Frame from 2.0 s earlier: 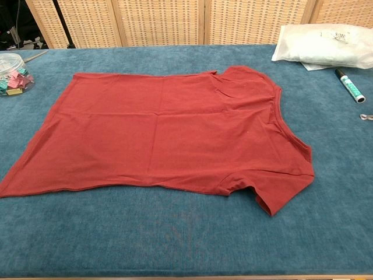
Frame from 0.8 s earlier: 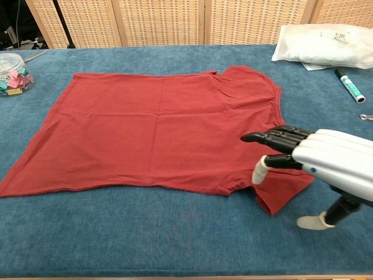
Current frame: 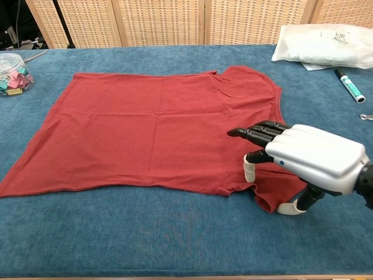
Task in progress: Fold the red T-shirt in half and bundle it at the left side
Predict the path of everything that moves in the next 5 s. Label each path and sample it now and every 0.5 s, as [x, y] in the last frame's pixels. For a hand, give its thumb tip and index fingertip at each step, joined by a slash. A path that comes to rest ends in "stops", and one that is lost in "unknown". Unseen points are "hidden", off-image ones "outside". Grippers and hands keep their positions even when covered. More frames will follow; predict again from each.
red T-shirt: [167, 134] [167, 134] [166, 134] [166, 134] [166, 134] [166, 134] [166, 134] [166, 134] [165, 139] [166, 158] [168, 182]
left hand: outside outside outside outside [0, 198]/[7, 170] [3, 196]/[14, 174] [7, 190]/[15, 178] [4, 185]/[6, 180] [0, 182]/[0, 178] outside outside
right hand: [278, 209]/[251, 181] [262, 181]/[252, 180] [257, 173]/[250, 176] [259, 171]/[251, 174] [261, 170]/[253, 174] [262, 170]/[253, 174] [263, 171]/[255, 175] [266, 174]/[258, 179] [280, 193]/[269, 198] [314, 228]/[299, 233] [351, 274]/[332, 274]

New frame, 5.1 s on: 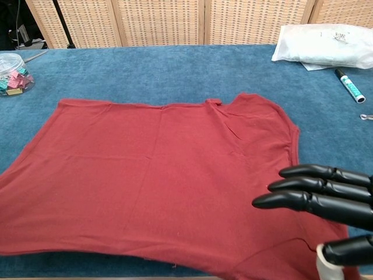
red T-shirt: [168, 185] [172, 202] [173, 206] [176, 197] [175, 167] [160, 144] [161, 137] [167, 139] stops
left hand: outside outside outside outside outside [10, 104]/[13, 99] [28, 104]/[33, 91] [38, 107]/[51, 78] [37, 106]/[48, 70] outside outside
right hand: [356, 279]/[337, 279] [372, 279]/[366, 279] [372, 278]/[371, 279] [358, 238]/[346, 245] [298, 127]/[285, 131] [272, 94]/[263, 94] [268, 88]/[260, 88] [267, 91]/[260, 89] [278, 101]/[256, 51] [331, 94]/[304, 28] outside

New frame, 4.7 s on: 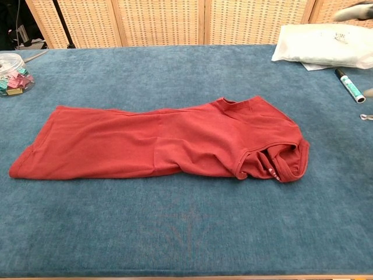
red T-shirt: [167, 142] [167, 142] [167, 142] [167, 142] [167, 142] [167, 142] [167, 142] [167, 142] [166, 141] [149, 137] [104, 130]
left hand: outside outside [36, 94]/[49, 72] [53, 104]/[65, 86] [68, 117]/[76, 105] [67, 123]/[75, 109] [67, 124]/[72, 112] [68, 121]/[70, 112] [66, 119]/[67, 111] [47, 113]/[49, 105] [1, 101]/[4, 93]

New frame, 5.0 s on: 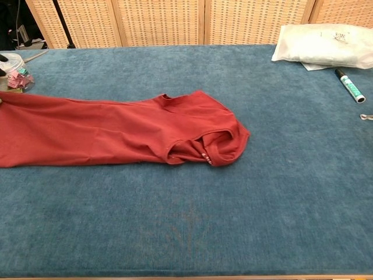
red T-shirt: [104, 130] [67, 126] [39, 124] [41, 121] [66, 119] [83, 120] [89, 122] stops
left hand: [1, 101]/[4, 93] outside outside outside [64, 55]/[70, 47] [83, 64]/[89, 56] [109, 86]/[121, 55] [98, 90]/[112, 44] [74, 80]/[84, 54] [74, 85]/[82, 73] [81, 95]/[87, 87]

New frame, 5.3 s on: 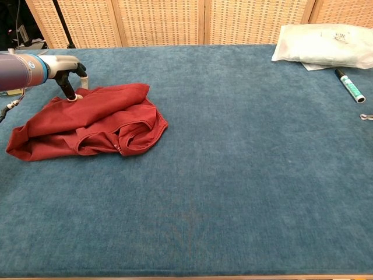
left hand: [82, 97]/[85, 90] [79, 95]/[81, 88] [81, 90]/[83, 82] [88, 84]/[91, 75] [102, 90]/[107, 80] [124, 112]/[134, 95] [131, 142]/[168, 89] [138, 124]/[172, 64] [112, 97]/[138, 43] [121, 102]/[145, 66] [122, 93]/[142, 61]

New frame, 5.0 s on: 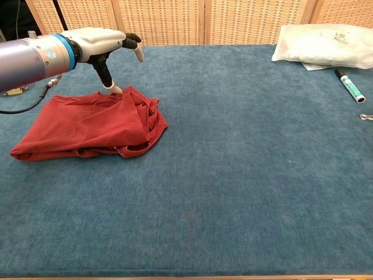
left hand: [122, 93]/[142, 61] [126, 101]/[146, 80] [134, 105]/[149, 94] [138, 107]/[148, 98] [140, 106]/[144, 99] [136, 99]/[138, 92] [135, 87]/[136, 81] [137, 88]/[138, 82] [140, 92]/[140, 86] [142, 103]/[170, 69] [146, 84]/[172, 36]

